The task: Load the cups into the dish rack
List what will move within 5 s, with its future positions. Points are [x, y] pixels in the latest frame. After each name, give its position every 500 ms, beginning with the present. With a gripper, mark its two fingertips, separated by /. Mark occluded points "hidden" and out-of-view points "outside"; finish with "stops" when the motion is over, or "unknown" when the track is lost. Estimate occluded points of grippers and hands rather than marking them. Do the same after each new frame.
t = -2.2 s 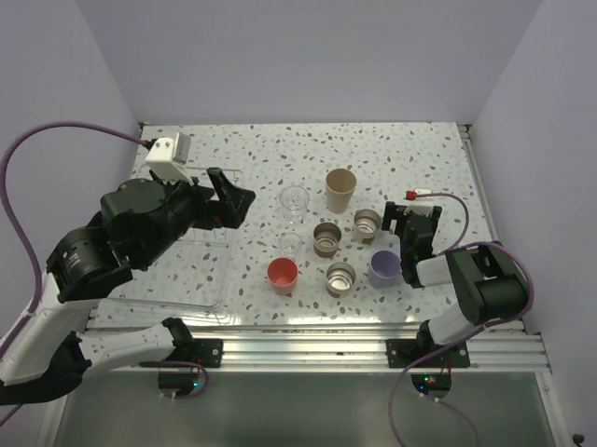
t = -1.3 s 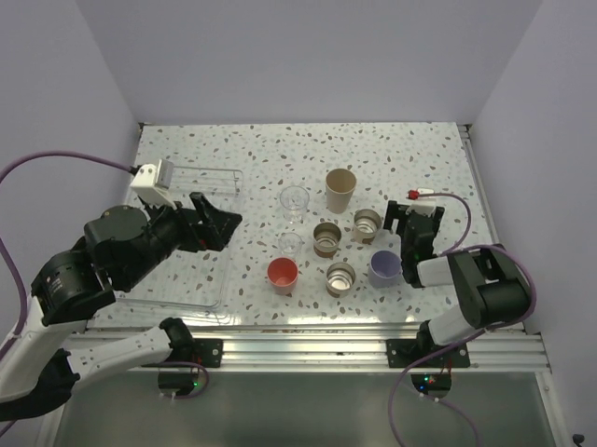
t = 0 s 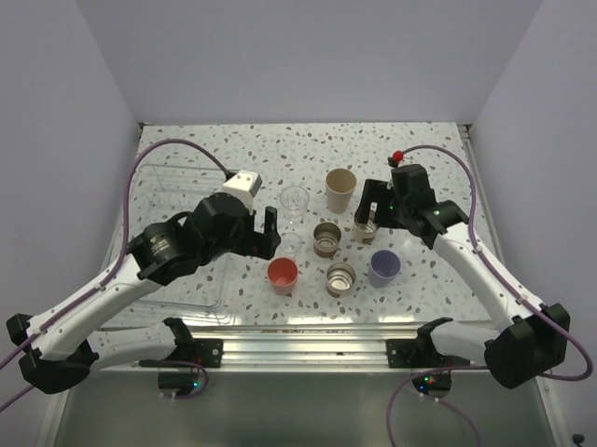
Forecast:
small cream and brown metal cup: [367, 225] [367, 225] [368, 226] [374, 223] [370, 207] [354, 189] [324, 169] [313, 159] [307, 157] [303, 157] [301, 158]
robot's left gripper: [243, 229]/[279, 239] [234, 235]/[269, 243] [229, 242]/[265, 249] [233, 241]/[268, 248] [241, 230]/[277, 238] [263, 219]/[292, 224] [267, 219]/[288, 219] [269, 192]/[289, 191] [276, 170]/[288, 171] [282, 163]/[293, 162] [284, 156]/[291, 156]
robot's right gripper: [357, 214]/[385, 218] [351, 224]/[372, 227] [354, 227]/[365, 227] [364, 217]/[365, 217] [384, 189]/[384, 189] [362, 184]/[363, 185] [336, 158]/[337, 158] [330, 154]/[330, 154] [325, 146]/[325, 146] [319, 148]/[319, 149] [316, 150]/[316, 150]

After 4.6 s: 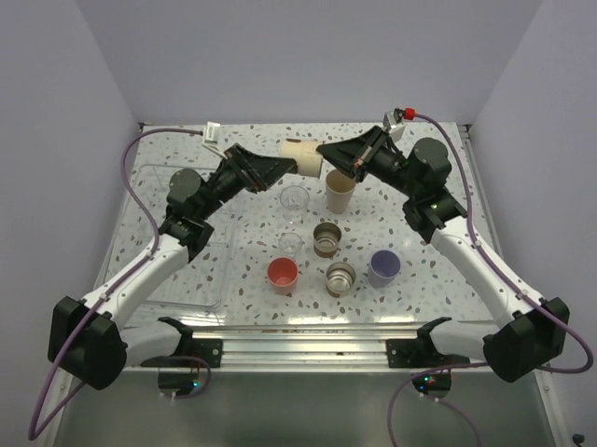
small cream and brown metal cup: [302, 157] [300, 158] [284, 152] [225, 161] [172, 171] [156, 180] [152, 194] [155, 192] [161, 189] [164, 186] [165, 185]
robot's left gripper: [283, 161]/[293, 160] [284, 156]/[291, 155] [275, 147]/[287, 145] [196, 154]/[219, 144] [145, 166]/[168, 155] [133, 175]/[157, 167] [135, 186]/[158, 179] [137, 184]/[160, 179] [141, 176]/[168, 169] [136, 166]/[169, 157] [136, 166]/[170, 154]
robot's right gripper: [318, 148]/[318, 149] [315, 149]/[315, 150] [313, 150]/[321, 167] [327, 176]/[347, 188] [329, 191]/[351, 200] [328, 193]/[352, 200] [327, 193]/[352, 200] [326, 193]/[351, 200] [325, 193]/[350, 200] [328, 195]/[353, 202] [320, 234]/[347, 233]

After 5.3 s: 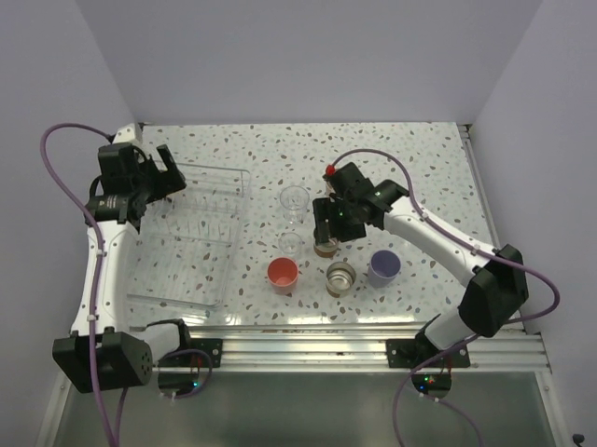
cream metal cup with brown band: [326, 239] [326, 239] [330, 238] [330, 224] [311, 183] [271, 146] [261, 153] [259, 156] [255, 153] [244, 145] [200, 177]
robot's left gripper: [150, 189]/[182, 177] [160, 199]/[190, 187] [162, 203]/[192, 191] [167, 202]/[196, 190] [201, 160]/[220, 152] [238, 153]/[240, 157] [241, 154]/[240, 161] [243, 154]/[242, 159] [244, 152]/[244, 156] [226, 127]/[244, 123] [178, 168]/[204, 166]
robot's right gripper: [317, 243]/[340, 240] [309, 239]/[330, 236] [316, 240]/[324, 238] [324, 234]/[325, 234] [309, 174]/[310, 174] [278, 143]/[278, 143] [270, 148]/[270, 149] [268, 151]/[268, 151] [263, 154]/[263, 155] [279, 163]/[298, 170] [301, 182]/[326, 186]

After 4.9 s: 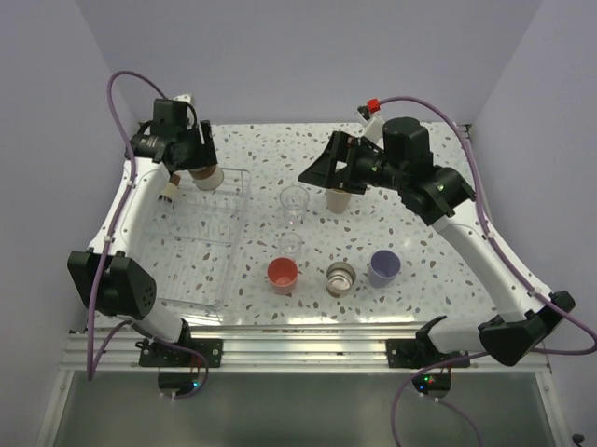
cream metal cup with brown band: [206, 174] [183, 184] [187, 192] [186, 194] [189, 188] stops
cream metal cup with brown patches: [340, 278] [340, 278] [340, 278] [340, 278] [340, 278] [340, 278] [340, 278] [340, 278] [340, 278] [343, 277] [348, 266]
robot's left gripper: [188, 164]/[214, 160] [169, 171]/[195, 172] [174, 179]/[199, 181] [175, 183]/[199, 185] [174, 180]/[206, 182] [167, 164]/[203, 160] [170, 179]/[205, 170] [174, 182]/[209, 173] [175, 188]/[209, 179] [173, 192]/[207, 184] [174, 194]/[209, 187]
robot's right gripper: [301, 177]/[325, 181] [302, 185]/[326, 190] [301, 190]/[326, 194] [301, 192]/[326, 196] [300, 193]/[325, 197] [310, 204]/[336, 203] [338, 270]/[366, 258] [332, 276]/[356, 264] [327, 286]/[343, 275] [333, 286]/[336, 284] [338, 274]/[340, 274]

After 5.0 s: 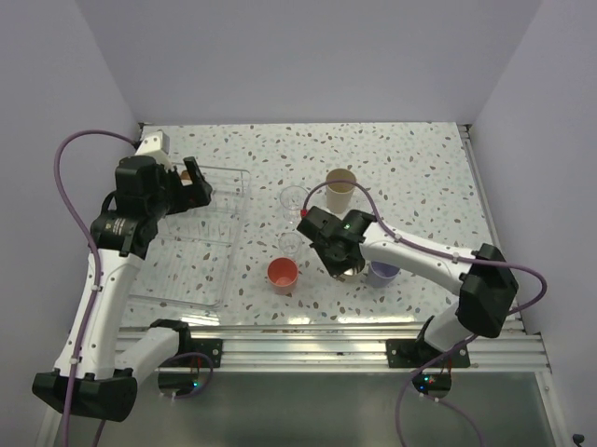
cream metal cup with brown patches: [349, 265] [321, 213] [299, 183] [286, 164] [262, 154] [255, 151] [241, 143] [215, 142] [210, 175] [214, 190] [219, 198]
robot's left gripper: [174, 194]/[209, 187] [165, 200]/[201, 190] [174, 203]/[208, 195] [210, 175]/[233, 171] [233, 154]/[242, 149] [237, 142]/[244, 138] [234, 135]/[245, 128] [194, 146]/[218, 139] [193, 169]/[219, 167] [206, 179]/[230, 179] [208, 190]/[231, 191]
robot's right gripper: [337, 271]/[339, 270] [314, 217]/[316, 216] [298, 185]/[300, 185] [290, 164]/[290, 165] [268, 153]/[267, 154] [262, 146]/[261, 147] [259, 145]/[256, 150] [290, 166]/[306, 172] [301, 195]/[319, 199] [302, 202]/[321, 206] [303, 203]/[321, 207]

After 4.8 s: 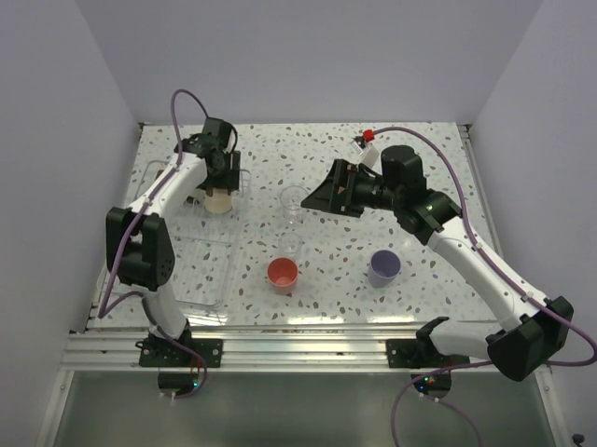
large clear glass tumbler: [294, 204] [294, 204] [294, 204] [294, 204] [294, 204] [294, 204] [295, 204] [297, 204] [298, 194] [292, 153] [283, 123]
robot's left gripper: [207, 188]/[231, 189] [209, 192]/[232, 194] [205, 173]/[237, 175] [196, 157]/[230, 157] [171, 172]/[209, 167] [156, 210]/[195, 201] [158, 220]/[196, 210] [160, 221]/[198, 211] [162, 212]/[200, 201] [204, 176]/[234, 169] [232, 154]/[238, 157]
robot's right gripper: [303, 203]/[321, 207] [303, 203]/[321, 207] [303, 205]/[322, 209] [307, 210]/[329, 212] [283, 215]/[306, 209] [273, 206]/[292, 199] [278, 203]/[292, 198] [287, 202]/[288, 201] [286, 192]/[287, 191] [309, 133]/[311, 133] [297, 108]/[297, 109]

